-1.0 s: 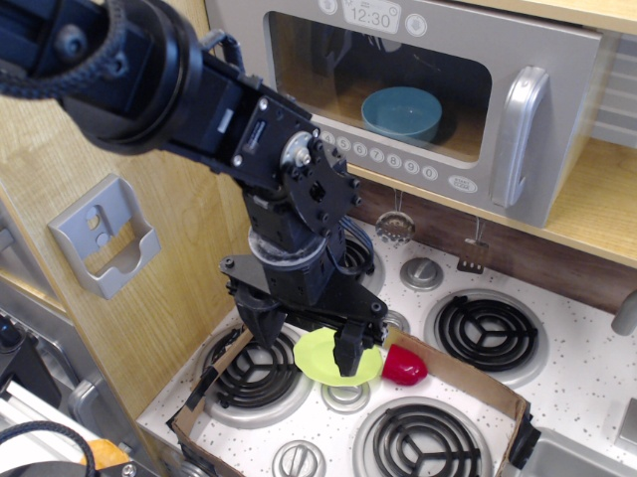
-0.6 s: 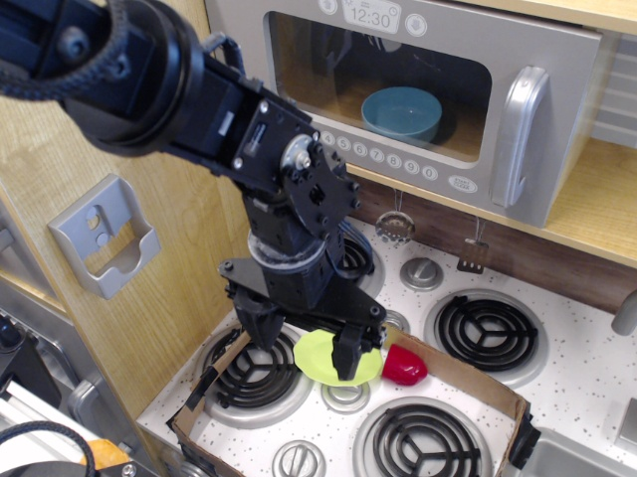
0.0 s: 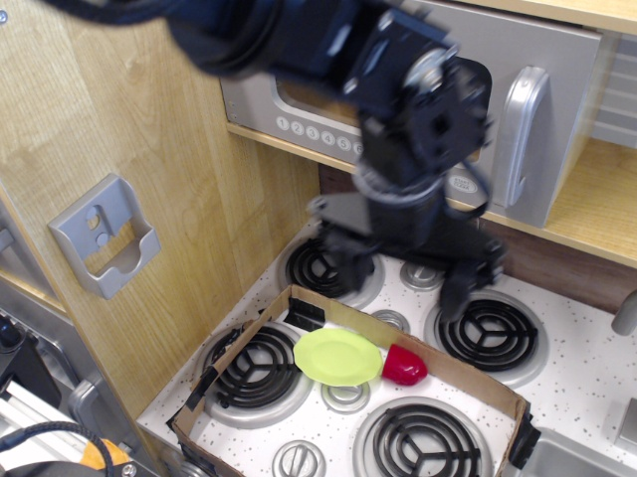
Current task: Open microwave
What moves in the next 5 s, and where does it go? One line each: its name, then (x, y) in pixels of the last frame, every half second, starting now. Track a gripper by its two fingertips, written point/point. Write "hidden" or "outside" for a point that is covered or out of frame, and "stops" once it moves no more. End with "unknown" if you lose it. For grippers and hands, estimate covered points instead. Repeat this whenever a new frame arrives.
grey microwave door: (394, 93) (394, 93) (394, 93) (394, 93) (394, 93) (387, 105) (378, 117) stops
black robot gripper: (353, 289)/(450, 317) (436, 209)/(526, 239) (442, 183)/(525, 214) (441, 151)/(519, 181) (460, 140)/(524, 167) (452, 195)/(495, 209) (371, 270)/(414, 277) (403, 372)/(506, 384) (544, 384)/(635, 413) (608, 290)/(635, 323) (573, 217)/(635, 248)

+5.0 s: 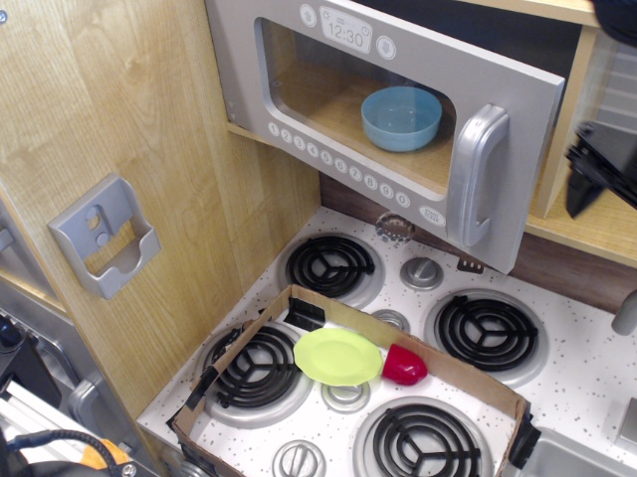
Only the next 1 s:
grey microwave door: (378, 117) (356, 130) (334, 143)
black robot gripper: (573, 217)/(635, 248) (498, 244)/(569, 276) (422, 272)/(502, 303)

